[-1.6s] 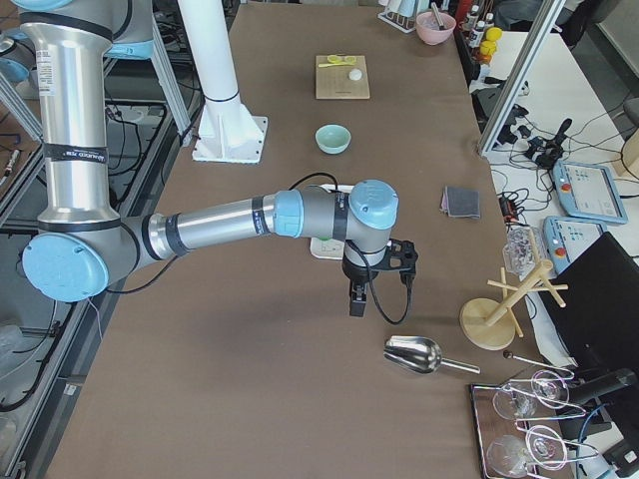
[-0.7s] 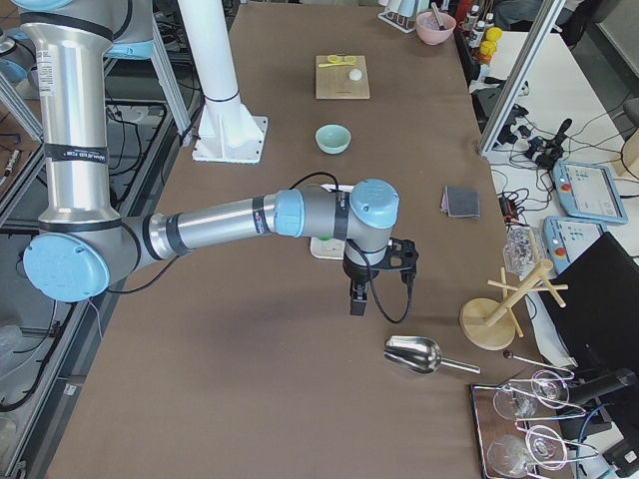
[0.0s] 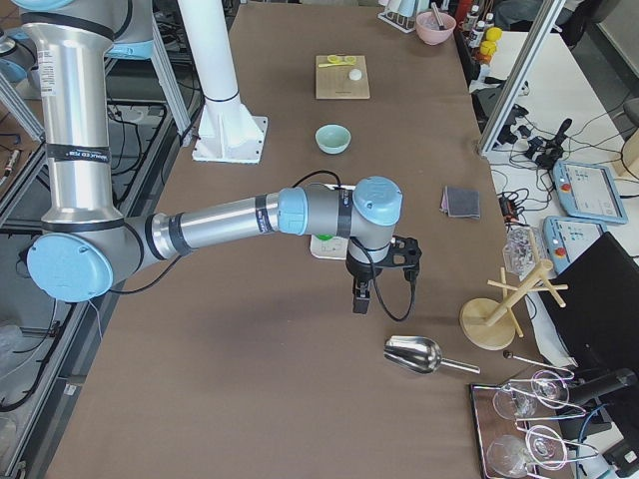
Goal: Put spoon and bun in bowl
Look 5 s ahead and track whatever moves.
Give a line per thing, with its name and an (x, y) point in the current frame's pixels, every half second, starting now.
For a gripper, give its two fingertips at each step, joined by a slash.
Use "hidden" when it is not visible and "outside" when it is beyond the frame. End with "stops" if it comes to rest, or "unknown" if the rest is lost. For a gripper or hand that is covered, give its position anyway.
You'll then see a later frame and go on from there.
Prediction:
left gripper: (360, 313)/(360, 307) (364, 308)/(364, 302) (368, 303)/(368, 297) (378, 280)/(378, 274) (387, 258)/(387, 252) (387, 244)/(387, 238) (374, 242)/(374, 236) (361, 240)/(361, 233) (357, 236)/(357, 230) (360, 230)/(360, 224) (364, 223)/(364, 219)
right gripper: outside outside outside outside outside (384, 28)/(384, 24) (382, 34)/(382, 30) (379, 41)/(379, 36) stops

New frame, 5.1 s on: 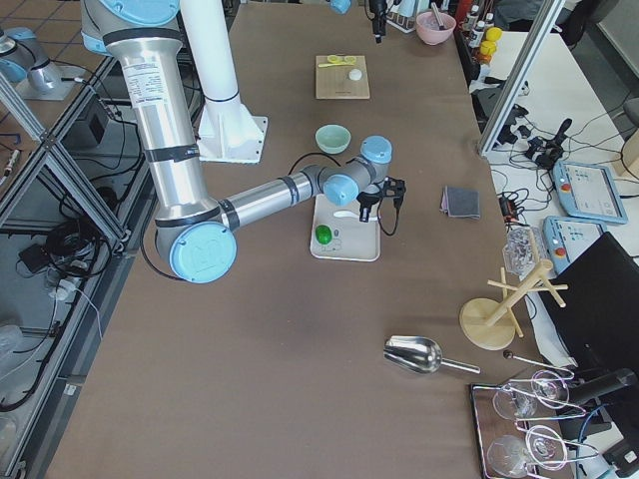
white spoon: (354, 216) (359, 178) (359, 154) (356, 142) (353, 129) (347, 128) (341, 127) (336, 127) (338, 133) (340, 138) (340, 138)
left gripper: (364, 222)/(364, 218) (368, 184)/(368, 180) (368, 160)/(368, 156) (365, 147)/(365, 143) (361, 134)/(361, 130) (355, 132)/(355, 128) (348, 130)/(348, 126) (343, 129)/(343, 125) (347, 133)/(347, 128) (352, 137)/(352, 132) (360, 147)/(360, 142)
right gripper: (378, 43)/(378, 38) (367, 53)/(367, 48) (359, 61)/(359, 56) (353, 67)/(353, 62) (347, 73)/(347, 68) (352, 76)/(352, 71) (357, 79)/(357, 74) (360, 82)/(360, 77) (355, 80)/(355, 75) (350, 80)/(350, 76) (340, 94)/(340, 89)

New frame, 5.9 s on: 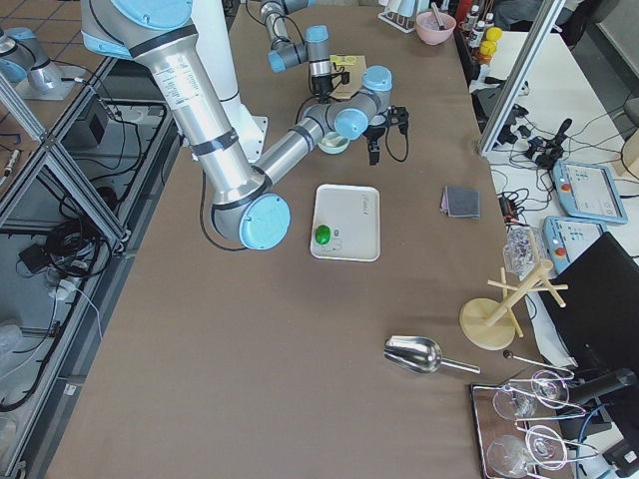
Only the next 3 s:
left gripper: (374, 165)/(374, 160) (377, 199)/(377, 193) (380, 232)/(380, 227) (379, 267)/(379, 261) (358, 308)/(358, 301) (342, 336)/(342, 329) (335, 343)/(335, 337)
right gripper: (323, 118)/(323, 113) (341, 82)/(341, 77) (358, 47)/(358, 42) (372, 16)/(372, 12) outside outside outside

